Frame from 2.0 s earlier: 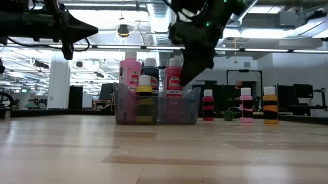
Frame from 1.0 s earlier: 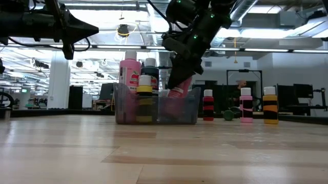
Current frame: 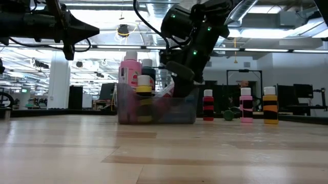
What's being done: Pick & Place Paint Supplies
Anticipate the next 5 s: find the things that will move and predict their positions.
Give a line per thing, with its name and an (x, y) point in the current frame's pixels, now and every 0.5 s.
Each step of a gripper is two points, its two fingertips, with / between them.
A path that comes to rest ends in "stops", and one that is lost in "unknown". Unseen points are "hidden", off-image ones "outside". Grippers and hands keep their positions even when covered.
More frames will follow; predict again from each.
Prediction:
translucent gray plastic bin: (157, 105) (149, 105) (147, 105) (147, 105) (147, 105) (147, 105) (147, 105) (147, 105) (146, 105) (142, 104) (140, 104)
large pink paint bottle: (130, 87) (131, 88) (131, 88) (131, 88) (131, 88) (131, 88) (131, 88) (131, 88) (128, 87) (123, 85) (121, 84)
large bright magenta paint bottle: (166, 99) (161, 100) (160, 101) (159, 101) (159, 101) (159, 101) (159, 101) (159, 101) (158, 100) (156, 99) (155, 99)
large dark green paint bottle: (147, 90) (140, 91) (138, 91) (138, 91) (138, 91) (138, 91) (138, 91) (138, 91) (137, 90) (133, 89) (131, 88)
large slate blue paint bottle: (127, 89) (122, 89) (121, 89) (121, 89) (121, 89) (121, 89) (121, 89) (121, 89) (119, 89) (112, 87) (110, 85)
small dark blue paint bottle: (172, 115) (169, 115) (168, 114) (168, 114) (168, 114) (168, 114) (168, 114) (168, 114) (168, 114) (165, 114) (165, 113)
robot's right gripper: (173, 104)/(173, 104) (162, 94)/(162, 94) (160, 92)/(161, 92) (166, 85)/(166, 85) (166, 67)/(172, 72) (157, 73)/(167, 81) (174, 89)/(182, 91) (181, 93)/(186, 93) (183, 95)/(185, 95) (181, 94)/(183, 94) (173, 85)/(179, 87)

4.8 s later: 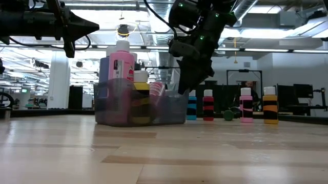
robot's right gripper: (180, 93)/(183, 94) (165, 69)/(174, 74) (155, 79)/(165, 86) (152, 83)/(163, 90) (154, 84)/(161, 89) (155, 83)/(157, 84) (163, 76)/(174, 84) (150, 77)/(164, 88) (149, 79)/(164, 89) (148, 81)/(162, 91) (142, 91)/(156, 100)

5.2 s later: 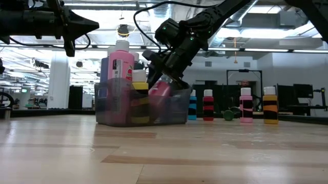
robot's right gripper: (145, 91)/(158, 100) (145, 91)/(155, 99) (144, 88)/(157, 99) (148, 78)/(160, 91) (153, 81)/(166, 92) (154, 81)/(166, 91) (149, 79)/(161, 90) (152, 82)/(160, 88) (153, 81)/(157, 86) (152, 79)/(155, 81) (155, 79)/(163, 87)

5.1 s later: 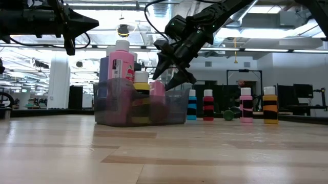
large bright magenta paint bottle: (158, 99) (158, 99) (158, 99) (160, 98) (159, 93) (149, 82) (148, 82) (147, 83) (147, 84) (147, 86) (148, 89)
robot's right gripper: (154, 78)/(164, 88) (147, 78)/(160, 89) (147, 84)/(158, 95) (149, 86)/(154, 90) (145, 74)/(149, 78) (142, 53)/(146, 56) (137, 41)/(141, 44) (138, 47)/(142, 49) (140, 49)/(144, 51) (138, 50)/(142, 52) (136, 57)/(140, 58)

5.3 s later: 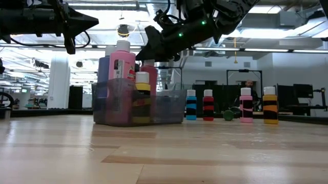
small dark blue paint bottle: (162, 109) (162, 109) (162, 109) (163, 109) (163, 108) (163, 108) (170, 79) (176, 46) (164, 68) (155, 85) (153, 93)
robot's right gripper: (136, 57)/(142, 59) (139, 46)/(147, 49) (164, 42)/(172, 45) (159, 80)/(166, 82) (159, 90)/(166, 92) (162, 95)/(166, 96) (158, 72)/(161, 74) (180, 30)/(182, 34) (160, 48)/(163, 52) (151, 73)/(154, 75) (147, 75)/(151, 77)

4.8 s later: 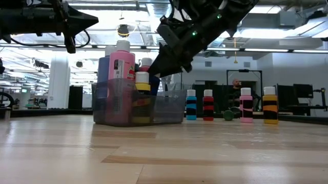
translucent gray plastic bin: (138, 104) (138, 104) (138, 104) (138, 104) (138, 104) (138, 104) (146, 104) stops
large pink paint bottle: (121, 84) (121, 84) (121, 84) (121, 84) (121, 84) (121, 84) (131, 83) (128, 83) stops
large bright magenta paint bottle: (146, 90) (146, 90) (146, 90) (147, 90) (147, 90) (147, 90) (159, 90) (155, 90) stops
large dark green paint bottle: (129, 88) (129, 88) (129, 88) (129, 88) (129, 88) (129, 88) (141, 88) (137, 88) stops
large slate blue paint bottle: (108, 85) (108, 85) (108, 85) (108, 85) (108, 85) (108, 85) (119, 85) stops
small yellow paint bottle with black tape: (142, 98) (142, 98) (142, 98) (142, 98) (142, 98) (142, 98) (151, 98) stops
small dark blue paint bottle: (153, 91) (152, 96) (152, 100) (153, 100) (153, 100) (149, 100) (149, 101) hidden hidden hidden hidden
robot's right gripper: (147, 74)/(151, 76) (145, 85)/(149, 86) (142, 82)/(147, 85) (146, 58)/(153, 64) (161, 84)/(161, 84) (157, 89)/(157, 89) (157, 106)/(157, 106) (155, 103)/(155, 103) (170, 71)/(170, 71) (190, 77)/(196, 81) (185, 95)/(193, 97)

